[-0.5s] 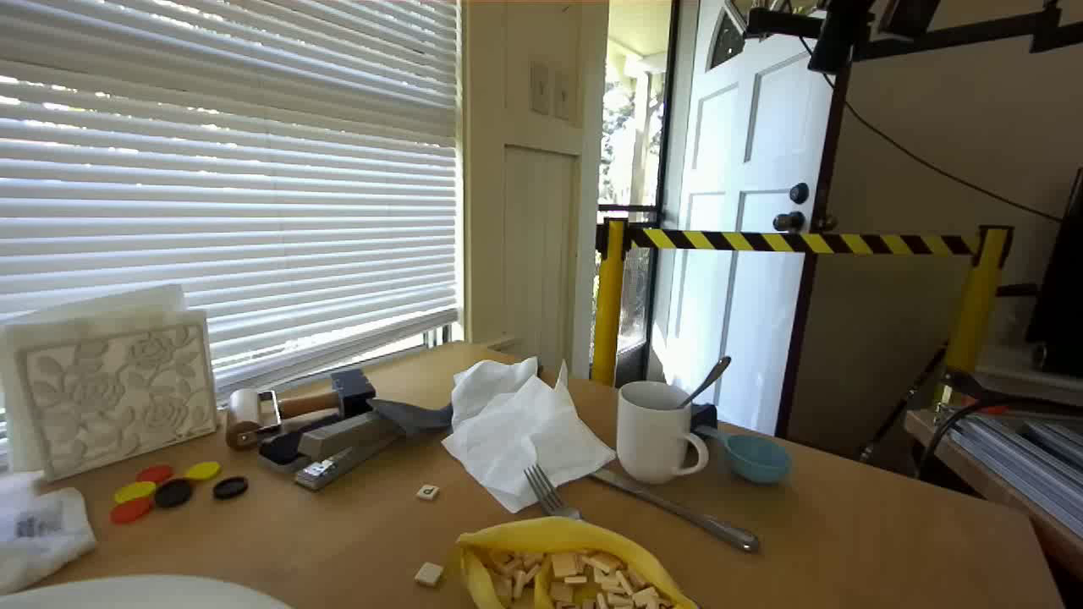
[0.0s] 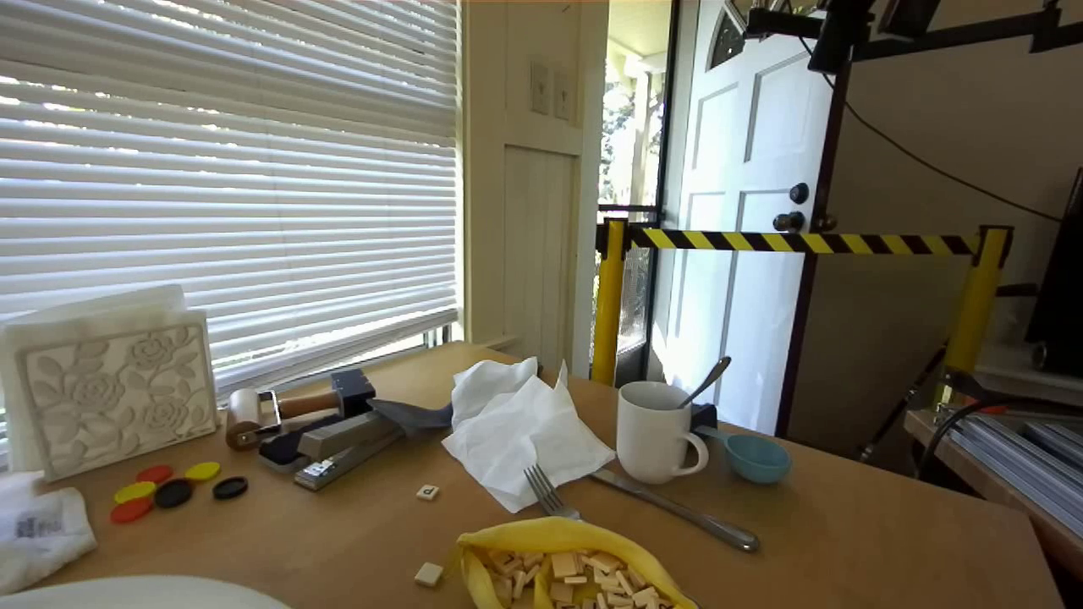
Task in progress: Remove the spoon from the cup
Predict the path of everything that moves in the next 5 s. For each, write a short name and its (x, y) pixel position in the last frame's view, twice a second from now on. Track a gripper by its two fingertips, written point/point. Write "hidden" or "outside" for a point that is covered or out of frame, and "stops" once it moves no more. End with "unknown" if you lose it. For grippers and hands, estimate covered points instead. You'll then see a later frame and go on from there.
metal spoon: (682, 408) (682, 408) (682, 408) (682, 408) (682, 408) (682, 408) (682, 408) (682, 408) (680, 408) (676, 384) (696, 351)
gripper: (821, 68)/(887, 35) (761, 143)/(753, 141) (733, 201)/(683, 215) (740, 246)/(683, 263) (748, 307)/(699, 331) (750, 316)/(701, 342) (738, 342)/(692, 365) (723, 372)/(702, 383) (719, 377)/(707, 384) (714, 353)/(701, 357) (759, 304)/(748, 306)

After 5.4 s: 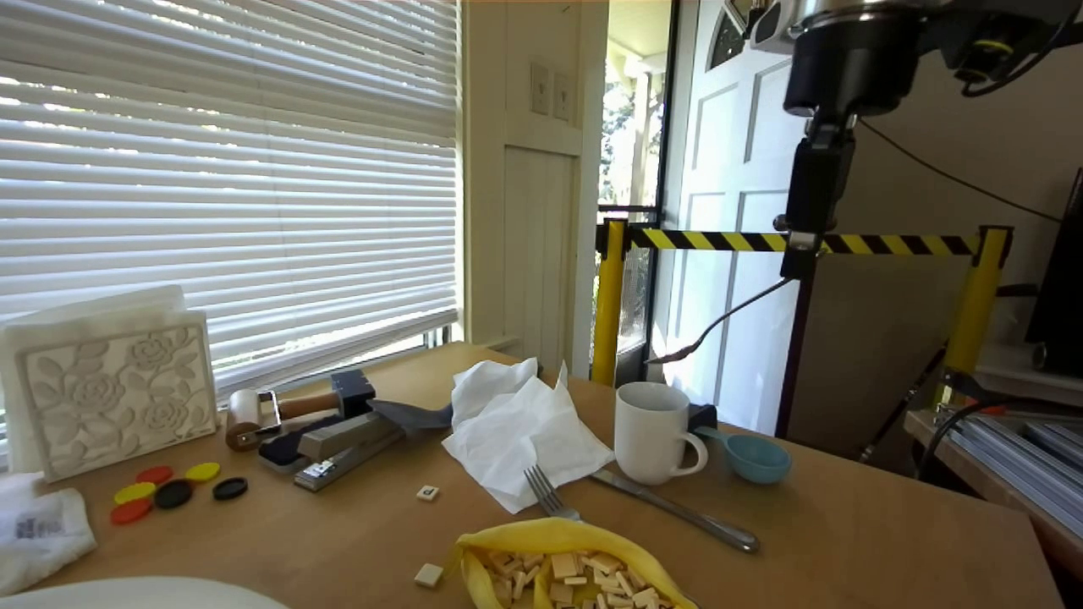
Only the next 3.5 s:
metal spoon: (717, 323) (685, 352) (652, 381) (709, 499) (753, 570) stops
gripper: (795, 272)/(792, 276) (746, 273)/(744, 278) (714, 341)/(706, 350) (715, 381)/(707, 391) (708, 387)/(699, 398) (711, 427)/(704, 440) (719, 470)/(707, 501) (757, 473)/(713, 518)

